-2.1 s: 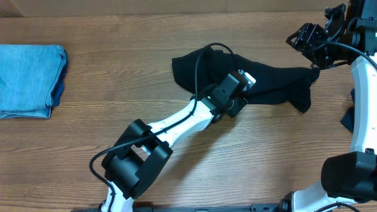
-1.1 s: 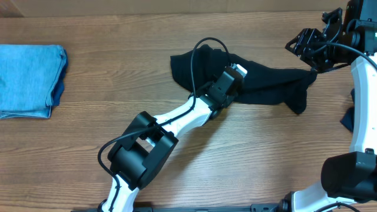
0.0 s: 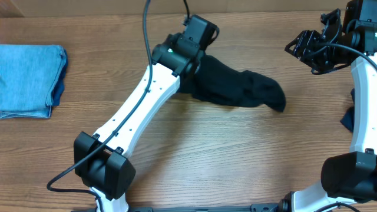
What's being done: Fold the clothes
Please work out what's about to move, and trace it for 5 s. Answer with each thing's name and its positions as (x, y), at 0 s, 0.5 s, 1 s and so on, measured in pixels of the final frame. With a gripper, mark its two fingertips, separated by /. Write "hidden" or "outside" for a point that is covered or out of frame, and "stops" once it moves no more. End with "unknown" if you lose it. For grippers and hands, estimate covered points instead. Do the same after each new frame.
black T-shirt: (220, 81) (202, 80) (163, 77) (162, 77) (160, 76) (154, 76) (150, 83) (149, 86) (150, 87) (148, 82) (147, 80)
robot's left gripper: (175, 49)/(176, 49) (159, 45)/(159, 45) (139, 44)/(139, 44) (142, 47)/(142, 48) (141, 44)/(141, 44) (125, 40)/(126, 40) (125, 41)/(126, 41) (124, 38)/(124, 38) (125, 28)/(125, 28) (125, 16)/(126, 16) (125, 9)/(125, 9)
robot's right gripper: (286, 49)/(300, 59) (279, 51)/(296, 60) (252, 69)/(265, 73) (213, 90)/(217, 90) (183, 92)/(203, 87) (194, 90)/(203, 89) (182, 96)/(197, 93) (177, 103)/(186, 101) (186, 89)/(193, 87) (171, 100)/(177, 97) (171, 99)/(177, 95)

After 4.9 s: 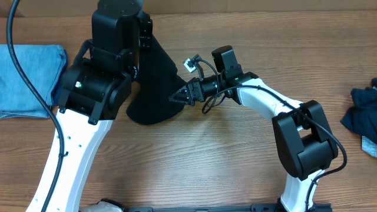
black T-shirt: (147, 80) (146, 78) (175, 78) (200, 78) (211, 78) (212, 71) (213, 65) (214, 59) (213, 48) (208, 47) (203, 62)
robot's left gripper: (125, 10)/(125, 10) (124, 7)/(125, 7) (119, 12)/(120, 12) (114, 12)/(120, 13) (133, 33)/(153, 39) (168, 60)/(182, 66) (189, 83)/(201, 89) (196, 82)/(211, 89) (193, 71)/(209, 78) (198, 68)/(198, 68) (180, 68)/(180, 68)
robot's right gripper: (171, 99)/(177, 94) (162, 97)/(166, 93) (173, 85)/(173, 85) (222, 49)/(222, 49) (219, 50)/(219, 50) (222, 37)/(222, 37) (225, 27)/(225, 27) (225, 24)/(225, 24) (219, 24)/(219, 24) (220, 26)/(220, 26) (219, 41)/(219, 42)

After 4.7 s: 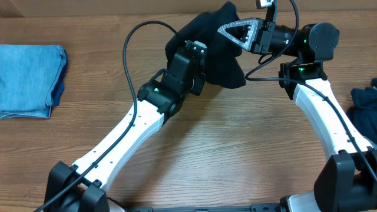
black T-shirt: (206, 47) (200, 75) (188, 78) (175, 77) (166, 80) (161, 74) (154, 67) (144, 64) (143, 62) (142, 60) (141, 59)
robot's left gripper: (192, 67)/(192, 67) (168, 73)/(168, 73) (146, 64)/(146, 64) (123, 33)/(123, 33) (127, 29)/(127, 29) (125, 19)/(125, 19) outside outside outside outside outside
robot's right gripper: (219, 30)/(219, 30) (224, 48)/(225, 49) (240, 60)/(242, 61) (252, 62)/(255, 63) (222, 72)/(235, 73) (179, 92)/(198, 86) (174, 92)/(196, 85) (176, 91)/(199, 85) (163, 103)/(184, 95) (159, 97)/(183, 89) (159, 94)/(181, 89)

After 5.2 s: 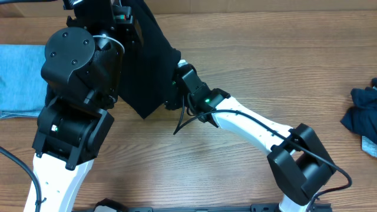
black T-shirt: (141, 59) (143, 58) (148, 58) (175, 64) (183, 82) (194, 89) (198, 83) (199, 80) (198, 77) (198, 76) (200, 73)
robot's left gripper: outside outside outside (106, 11)/(107, 11) (101, 32)/(121, 32) (135, 56)/(149, 57) (186, 89)/(196, 92) (197, 100)/(212, 108) (184, 97)/(201, 106) (196, 103)/(212, 113) (199, 97)/(217, 109)
robot's right gripper: (165, 93)/(182, 89) (187, 92)/(192, 91) (198, 93)/(198, 93) (238, 61)/(238, 61) (237, 64)/(237, 64) (237, 63)/(238, 63) (238, 53)/(238, 53) (235, 50)/(235, 50) (230, 49)/(230, 50) (227, 44)/(227, 44) (226, 40)/(226, 40)

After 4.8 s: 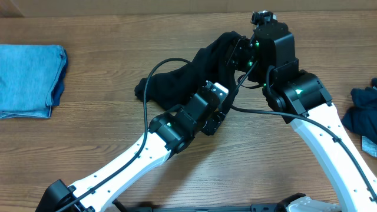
black T-shirt: (198, 75) (203, 69) (205, 68) (207, 69) (208, 69) (204, 71) (187, 72) (170, 73) (167, 72) (172, 68) (186, 36)
robot's left gripper: (200, 99)/(217, 111) (195, 94)/(214, 105) (195, 91)/(213, 101) (203, 92)/(213, 97) (196, 94)/(196, 94) (163, 81)/(163, 81) (115, 51)/(115, 51) (88, 38)/(88, 38) (82, 31)/(82, 31) (95, 8)/(95, 8) outside
robot's right gripper: (226, 44)/(226, 44) (228, 33)/(228, 33) (229, 31)/(230, 31) (225, 32)/(225, 32) (229, 35)/(229, 35) (238, 41)/(238, 41) (248, 61)/(248, 61) (245, 76)/(246, 76) (258, 78)/(259, 78) (251, 61)/(252, 61) outside

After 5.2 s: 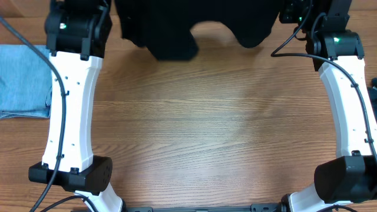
black T-shirt: (191, 15) (199, 28) (199, 50) (192, 74) (193, 76) (193, 77) (193, 77) (194, 76) (195, 76) (196, 76) (198, 77)
robot's left gripper: outside outside (115, 6)/(117, 7) (104, 45)/(126, 48) (122, 58)/(142, 61) (146, 67)/(161, 69) (153, 70)/(168, 72) stops
robot's right gripper: outside (282, 12)/(282, 12) (278, 40)/(278, 40) (266, 74)/(279, 75) (257, 69)/(275, 73) (247, 77)/(263, 83) (236, 81)/(254, 90) (239, 76)/(253, 88) (250, 92)/(252, 94) (257, 83)/(258, 83) (261, 95)/(264, 96)

